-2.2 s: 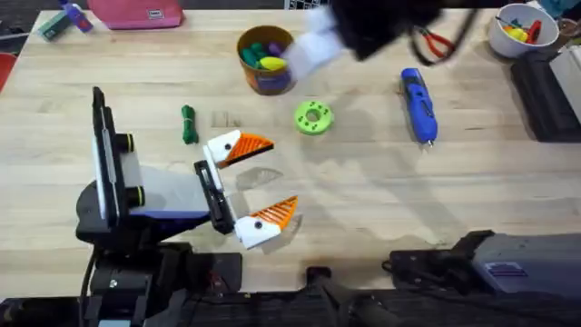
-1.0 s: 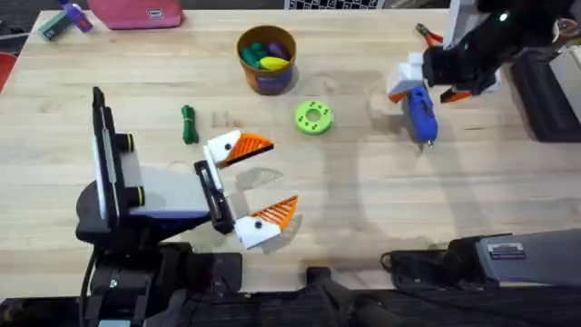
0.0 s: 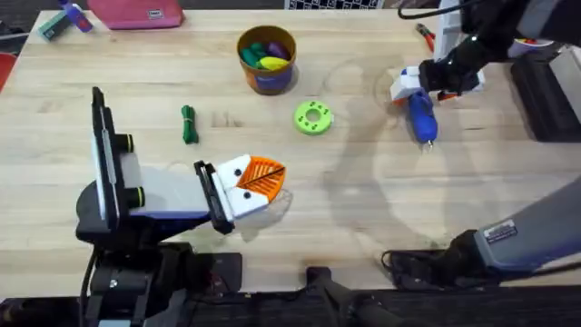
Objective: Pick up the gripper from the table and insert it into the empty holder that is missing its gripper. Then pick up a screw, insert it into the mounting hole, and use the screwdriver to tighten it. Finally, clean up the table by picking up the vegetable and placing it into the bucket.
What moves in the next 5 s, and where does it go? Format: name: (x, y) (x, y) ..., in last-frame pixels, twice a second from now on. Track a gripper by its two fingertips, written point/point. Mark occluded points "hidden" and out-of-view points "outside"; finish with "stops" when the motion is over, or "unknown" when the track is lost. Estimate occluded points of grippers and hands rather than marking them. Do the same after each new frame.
blue electric screwdriver: (419, 106) (419, 106) (414, 80) (406, 47) (399, 14) (339, 23) (265, 42) (239, 47) (205, 71) (202, 74) (200, 79)
right gripper: (399, 104)/(438, 101) (404, 101)/(432, 98) outside outside outside outside (200, 33)/(207, 5) (212, 44)/(223, 7) (183, 88)/(196, 40) (182, 92)/(192, 45) (181, 96)/(191, 50)

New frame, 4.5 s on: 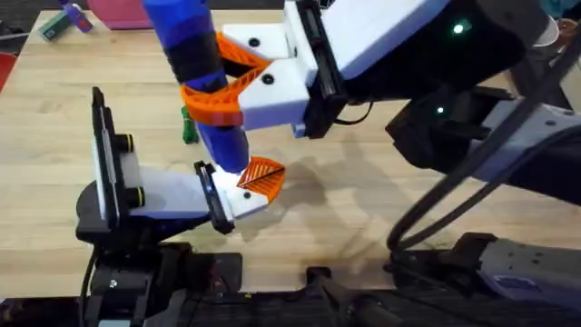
blue electric screwdriver: (202, 74) (200, 79) (198, 84) (197, 85) (197, 87) (197, 89) (198, 93) (182, 61) (199, 38) (272, 57) (361, 89)
right gripper: (182, 92)/(192, 45) (181, 96)/(191, 50) (181, 99)/(189, 54) (181, 101)/(189, 56) (181, 102)/(188, 58) (181, 104)/(188, 62) (182, 110)/(188, 66) (139, 59)/(153, 28) (145, 20)/(162, 0) (230, 46)/(246, 27) (335, 91)/(348, 72)

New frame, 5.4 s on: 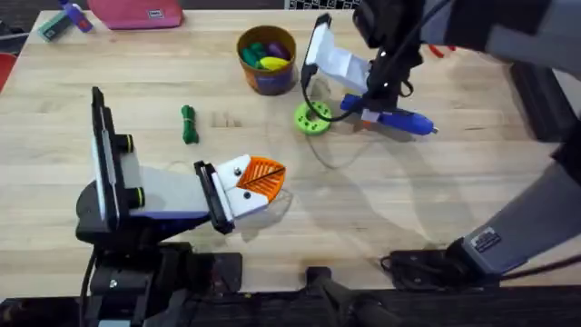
green toy vegetable bundle: (190, 124) (190, 124) (190, 124) (190, 124) (190, 124) (190, 124) (190, 124) (188, 125) (181, 110) (166, 31) (212, 26)
small black screw: (238, 172) (229, 152) (223, 140) (141, 124) hidden hidden hidden hidden hidden (175, 121) (175, 121)
left gripper: (285, 166)/(285, 169) (277, 151)/(293, 187) (271, 139)/(297, 190) (199, 125)/(250, 150) (155, 120)/(220, 128) (154, 117)/(208, 114) (160, 128)/(198, 122) (180, 129)/(195, 127) (179, 110)/(186, 109) (162, 26)/(172, 25) (207, 22)/(217, 22)
right gripper: (366, 126)/(375, 104) (355, 130)/(378, 94) (345, 98)/(384, 55) (342, 78)/(381, 30) (341, 70)/(380, 21) stops

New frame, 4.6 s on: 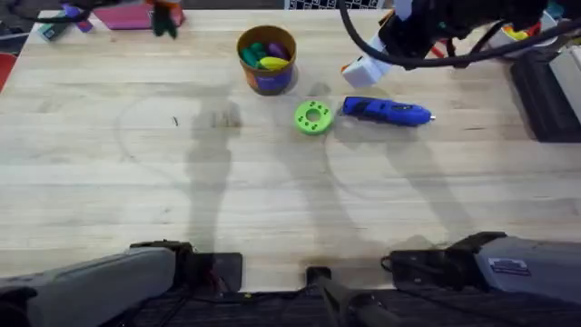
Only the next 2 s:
green toy vegetable bundle: (163, 15) (224, 28) (264, 37) (270, 37) (270, 37)
left gripper: (159, 9)/(169, 8) (220, 26)/(229, 25) (251, 38)/(272, 38) (238, 29)/(280, 31) (231, 9)/(276, 15)
right gripper: (341, 70)/(380, 21) (341, 69)/(380, 21) (340, 69)/(380, 21) (344, 65)/(384, 17) (350, 60)/(389, 11)

